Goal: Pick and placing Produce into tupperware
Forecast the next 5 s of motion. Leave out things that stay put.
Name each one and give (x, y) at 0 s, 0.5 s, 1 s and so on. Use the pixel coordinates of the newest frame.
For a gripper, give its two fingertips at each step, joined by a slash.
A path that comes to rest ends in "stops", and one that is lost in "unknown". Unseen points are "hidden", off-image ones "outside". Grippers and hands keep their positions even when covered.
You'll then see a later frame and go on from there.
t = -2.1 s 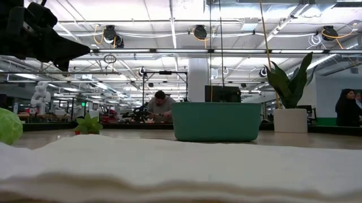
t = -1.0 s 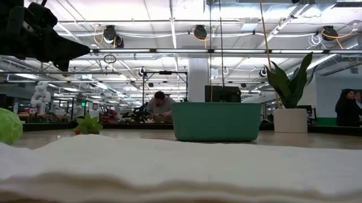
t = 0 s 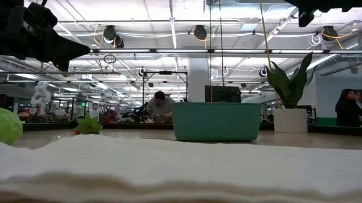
robot's left gripper: (90, 51)/(89, 50) (90, 51)/(89, 50) (90, 51)/(89, 50) (88, 57)/(87, 56) (87, 52)/(86, 51) (88, 39)/(87, 38) (92, 17)/(91, 15) (115, 9)/(114, 8) (124, 2)/(123, 0) outside outside
robot's right gripper: outside (277, 11)/(277, 11) (274, 23)/(274, 23) (268, 41)/(268, 41) (267, 44)/(267, 44) stops

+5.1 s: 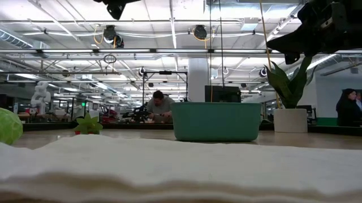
robot's left gripper: outside (141, 16)/(140, 14) (134, 35)/(133, 34) (126, 44)/(124, 42) (113, 50)/(111, 49) (109, 54)/(107, 53) (109, 56)/(107, 54) (115, 60)/(102, 52) (122, 53)/(97, 44) (126, 65)/(99, 62) (116, 93)/(87, 91)

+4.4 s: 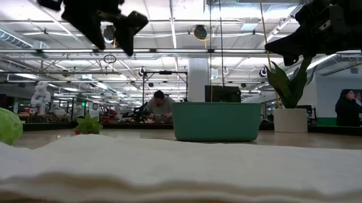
robot's left gripper: (129, 57)/(102, 52) (119, 87)/(91, 84) (112, 109)/(82, 109) (106, 120)/(75, 120) (102, 129)/(71, 132) (106, 131)/(75, 134) (105, 144)/(73, 149) (104, 145)/(72, 150) (98, 146)/(76, 149) (100, 145)/(79, 148) (102, 138)/(82, 140)

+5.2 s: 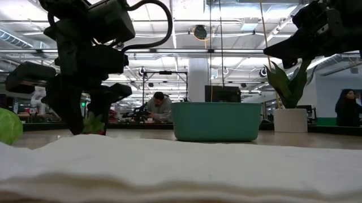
red toy strawberry with green leaves: (93, 125) (100, 108) (105, 93) (106, 82) (112, 58) (116, 37) (118, 36) (120, 30) (125, 28) (139, 22) (150, 20)
robot's left gripper: (101, 138)/(81, 140) (102, 134)/(82, 136) (116, 93)/(101, 92) (115, 92)/(102, 91) (120, 67)/(109, 64) (124, 44)/(114, 39) (125, 50)/(118, 46) (126, 38)/(120, 33) (129, 37)/(125, 31) (143, 33)/(139, 27) (154, 32)/(151, 25)

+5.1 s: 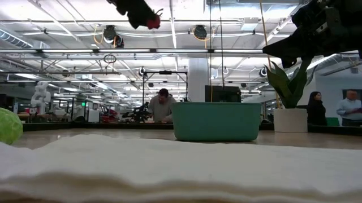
red toy strawberry with green leaves: (152, 20) (168, 19) (183, 18) (199, 17) (199, 27) (199, 43) (199, 55) (199, 58) (197, 69) (195, 81) (192, 97)
robot's left gripper: (159, 28)/(156, 21) (179, 20)/(177, 12) (201, 22)/(200, 14) (204, 24)/(203, 16) (201, 38)/(200, 31) (204, 49)/(204, 42) (204, 61)/(203, 54) (204, 65)/(203, 59) (200, 71)/(200, 65) (197, 84)/(197, 79) (200, 110)/(199, 107)

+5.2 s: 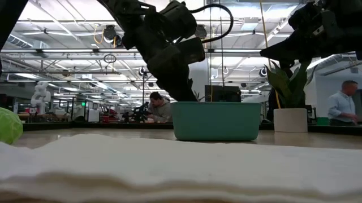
red toy strawberry with green leaves: (191, 104) (199, 86) (203, 89) (202, 99) (201, 105) hidden hidden hidden hidden hidden hidden
teal tupperware container: (216, 122) (216, 122) (216, 122) (216, 122) (216, 122) (216, 122) (215, 121) (213, 121) (211, 121) (209, 121) (208, 121)
robot's left gripper: (199, 112)/(198, 110) (203, 91)/(204, 84) (203, 100)/(204, 90) (205, 104)/(206, 95) (204, 109)/(204, 103) (204, 119)/(205, 114) (202, 121)/(202, 116) (201, 123)/(200, 121) (202, 123)/(200, 121) (202, 125)/(201, 123) (201, 130)/(200, 128)

